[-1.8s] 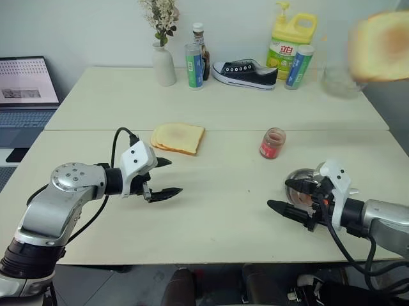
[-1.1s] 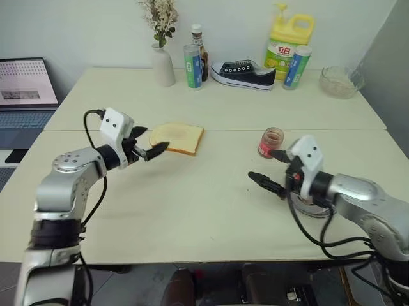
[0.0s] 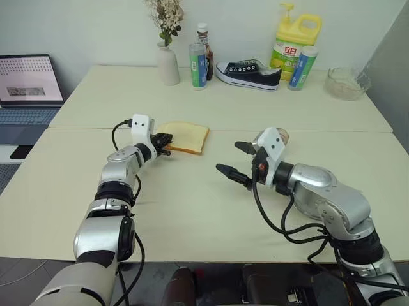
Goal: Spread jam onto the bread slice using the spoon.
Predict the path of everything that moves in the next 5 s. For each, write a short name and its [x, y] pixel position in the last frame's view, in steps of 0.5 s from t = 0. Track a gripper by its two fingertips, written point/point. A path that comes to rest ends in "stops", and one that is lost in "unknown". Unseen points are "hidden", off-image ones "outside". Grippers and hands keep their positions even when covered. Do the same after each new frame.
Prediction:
bread slice: [184, 137] [183, 138] [182, 138] [183, 138] [188, 143] [205, 168] [222, 193] [232, 201] [231, 195] [230, 190] [229, 187]
left gripper: [171, 135]/[173, 139] [169, 118]/[169, 122] [171, 122]/[173, 126] [175, 133]/[177, 137] [178, 139]/[180, 142] [197, 157]/[200, 162] [216, 175]/[219, 182] [229, 177]/[232, 189] [230, 167]/[234, 187] [231, 158]/[236, 185] [243, 159]/[249, 191]
right gripper: [235, 144]/[216, 166] [238, 141]/[219, 163] [241, 141]/[222, 163] [242, 142]/[223, 164] [243, 146]/[225, 168] [256, 163]/[239, 188] [268, 179]/[253, 207] [283, 188]/[267, 213] [310, 192]/[289, 209] [336, 196]/[312, 206] [358, 200]/[336, 201]

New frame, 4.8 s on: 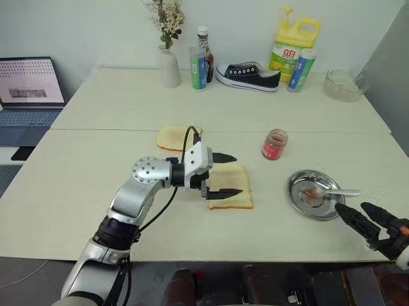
metal spoon: [330, 193] [329, 192] [328, 191] [328, 190] [328, 183] [326, 147] [319, 117] [305, 123] [291, 129] [285, 132] [287, 129]
left gripper: [237, 159]/[243, 191] [251, 159]/[259, 191] [265, 158]/[276, 191] [267, 157]/[279, 190] [264, 155]/[275, 187] [248, 143]/[261, 173] [235, 132]/[249, 159] [233, 131]/[247, 158] [230, 130]/[245, 157] stops
right gripper: [361, 204]/[335, 205] [353, 193]/[337, 195] [345, 182]/[340, 184] [341, 179]/[339, 182] [341, 172]/[339, 176] [341, 132]/[338, 136] [333, 96]/[330, 101] [315, 104]/[312, 109] [297, 111]/[294, 116] [288, 116]/[285, 120] [290, 116]/[288, 120]

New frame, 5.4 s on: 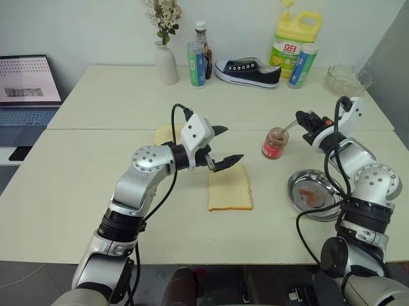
metal spoon: [290, 126] [287, 131] [281, 133] [287, 130] [290, 130] [292, 129] [296, 127] [292, 126] [252, 140] [232, 170] [232, 172]
left gripper: [228, 129]/[244, 155] [229, 128]/[244, 154] [229, 128]/[244, 154] [230, 128]/[245, 154] [231, 128]/[246, 154] [231, 128]/[246, 154] [232, 128]/[246, 156] [230, 135]/[242, 165] [206, 162]/[214, 192] [197, 178]/[206, 208] [196, 177]/[205, 207]
right gripper: [298, 112]/[297, 117] [289, 117]/[288, 122] [281, 120]/[279, 124] [293, 117]/[292, 122] [298, 117]/[297, 122] [302, 117]/[300, 123] [311, 116]/[309, 122] [307, 114]/[305, 120] [263, 123]/[262, 128] [235, 151]/[234, 156] [233, 155]/[232, 159]

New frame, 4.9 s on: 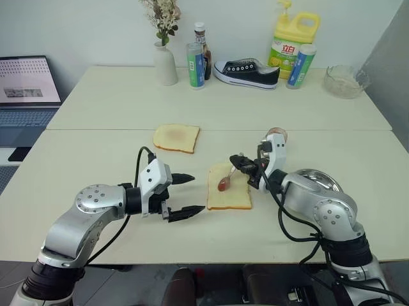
metal spoon: [230, 173] [240, 168] [249, 164] [237, 173] [245, 173] [244, 166] [235, 176] [249, 171] [239, 160] [245, 168] [256, 164]
left gripper: [196, 178]/[205, 207] [196, 176]/[206, 205] [197, 174]/[206, 203] [197, 173]/[206, 201] [198, 173]/[207, 202] [198, 173]/[207, 202] [199, 173]/[208, 202] [201, 174]/[209, 204] [201, 173]/[209, 203] [201, 173]/[210, 203] [202, 169]/[210, 199]
right gripper: [231, 156]/[230, 160] [242, 151]/[241, 155] [251, 147]/[249, 151] [238, 157]/[236, 161] [245, 157]/[244, 161] [246, 149]/[245, 153] [238, 160]/[238, 164] [253, 156]/[251, 159] [243, 143]/[242, 147] [249, 152]/[247, 156] [261, 148]/[259, 152]

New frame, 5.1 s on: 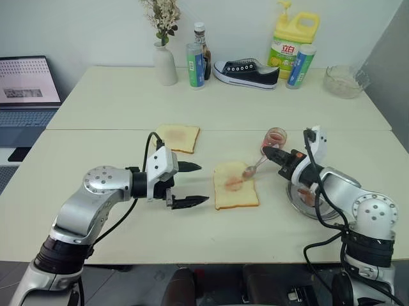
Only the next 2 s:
metal spoon: [259, 163] [298, 164] [337, 180] [339, 184] [345, 187]
left gripper: [202, 168]/[210, 198] [231, 154]/[233, 188] [273, 165]/[271, 201] [272, 167]/[269, 204] [268, 169]/[266, 205]
right gripper: [264, 147]/[263, 151] [306, 148]/[305, 152] [347, 166]/[345, 171] [347, 170]/[345, 175] [350, 166]/[348, 171]

